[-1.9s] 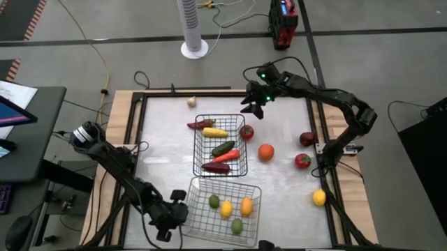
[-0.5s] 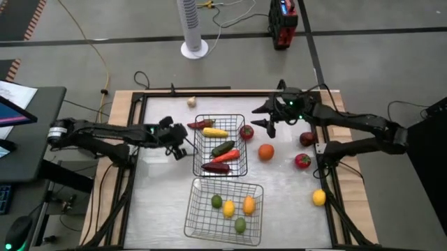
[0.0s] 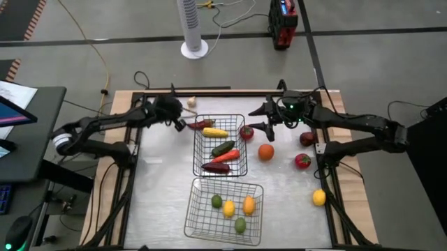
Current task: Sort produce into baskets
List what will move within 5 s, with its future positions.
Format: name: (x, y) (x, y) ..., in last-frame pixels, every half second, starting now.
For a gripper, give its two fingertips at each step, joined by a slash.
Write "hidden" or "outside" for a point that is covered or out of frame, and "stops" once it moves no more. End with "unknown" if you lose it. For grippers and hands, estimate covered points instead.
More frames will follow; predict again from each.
white garlic bulb: (191, 102) (191, 102) (191, 102) (191, 102) (192, 105) (201, 120) (210, 135) (214, 141) stops
robot's left gripper: (183, 111)/(183, 111) (186, 102)/(188, 105) (188, 96)/(195, 103) (191, 98)/(197, 104) (190, 96)/(193, 100) (202, 106)/(202, 112) (202, 119)/(204, 130) (191, 113)/(194, 124) (187, 118)/(190, 126) (193, 119)/(195, 127) (194, 123)/(196, 128)

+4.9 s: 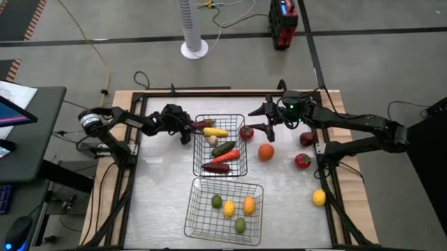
long red pepper: (203, 124) (199, 116) (203, 122) (210, 132) (211, 150) (213, 163) stops
robot's left gripper: (194, 123)/(196, 129) (192, 119)/(193, 121) (192, 108)/(193, 111) (205, 132)/(205, 136) (214, 137)/(215, 146) (212, 131)/(214, 141) (214, 117)/(217, 128) stops
robot's right gripper: (248, 126)/(248, 115) (248, 126)/(248, 115) (248, 126)/(248, 115) (247, 124)/(247, 113) (247, 126)/(247, 115) (247, 127)/(247, 115) (246, 124)/(247, 113) (243, 126)/(245, 115) (243, 125)/(245, 114) (243, 127)/(245, 116) (262, 133)/(266, 123)

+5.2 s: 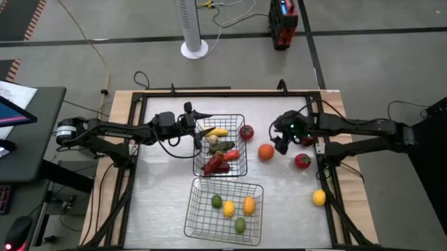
round orange: (266, 152) (266, 152) (266, 153) hidden hidden (258, 140) (244, 146) (240, 189) (242, 204) (226, 199) (235, 203)
yellow lemon: (228, 208) (228, 208) (228, 208) (228, 208) (228, 208) (228, 208) (228, 208) (228, 208) (228, 208) (229, 214) (227, 222)
robot's left gripper: (213, 116)/(216, 127) (214, 118)/(216, 129) (213, 121)/(216, 132) (212, 121)/(215, 132) (212, 122)/(214, 133) (209, 121)/(212, 132) (206, 120)/(208, 131) stops
robot's right gripper: (269, 140)/(274, 131) (273, 152)/(277, 142) (271, 160)/(270, 144) (268, 163)/(261, 147) (267, 158)/(261, 145) (259, 148)/(256, 131) (243, 156)/(240, 138) (244, 198)/(232, 182) (243, 206)/(235, 188) (251, 165)/(250, 146) (256, 135)/(260, 120)

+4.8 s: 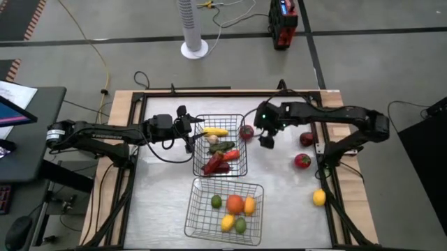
red tomato: (247, 132) (247, 132) (249, 132) (251, 131) (254, 150) (255, 179) (249, 195) stops
red tomato: (302, 161) (302, 161) (302, 161) (302, 161) (302, 161) (302, 161) hidden (302, 161) (302, 162) (300, 165) (298, 171)
robot's right gripper: (258, 140)/(261, 124) (250, 139)/(251, 124) (246, 142)/(246, 127) (246, 139)/(246, 126) (260, 149)/(261, 136) (260, 193)/(250, 177) (247, 200)/(248, 185) (280, 176)/(290, 162) (296, 167)/(308, 154) (294, 168)/(307, 157) (290, 175)/(301, 164)

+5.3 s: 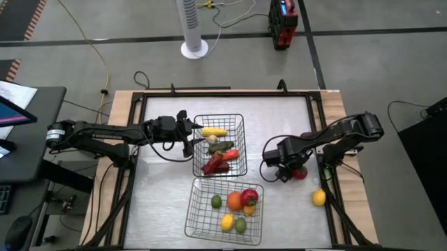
red tomato: (299, 172) (274, 173) (246, 195) (232, 200) (222, 200) (212, 200) stops
robot's left gripper: (204, 128)/(206, 138) (204, 128)/(206, 138) (205, 131)/(206, 141) (202, 135)/(202, 146) stops
robot's right gripper: (292, 175)/(302, 165) (266, 175)/(275, 164) (240, 199)/(244, 184) (234, 202)/(237, 184) (270, 172)/(275, 154) (297, 189)/(308, 177) (311, 201)/(319, 186) (316, 205)/(324, 188) (319, 205)/(326, 188) (310, 205)/(314, 193) (296, 198)/(300, 186)

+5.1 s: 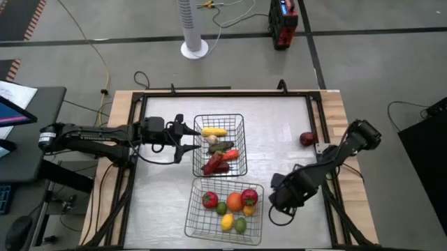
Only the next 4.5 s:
red tomato: (210, 200) (209, 204) (209, 208) (208, 211) stops
robot's right gripper: (291, 198)/(295, 186) (252, 206)/(254, 192) (269, 183)/(275, 167) (292, 157)/(299, 143) (306, 148)/(307, 131) (311, 146)/(311, 129) (304, 147)/(305, 130) (310, 146)/(310, 130) (307, 143)/(306, 129) (287, 151)/(295, 138)

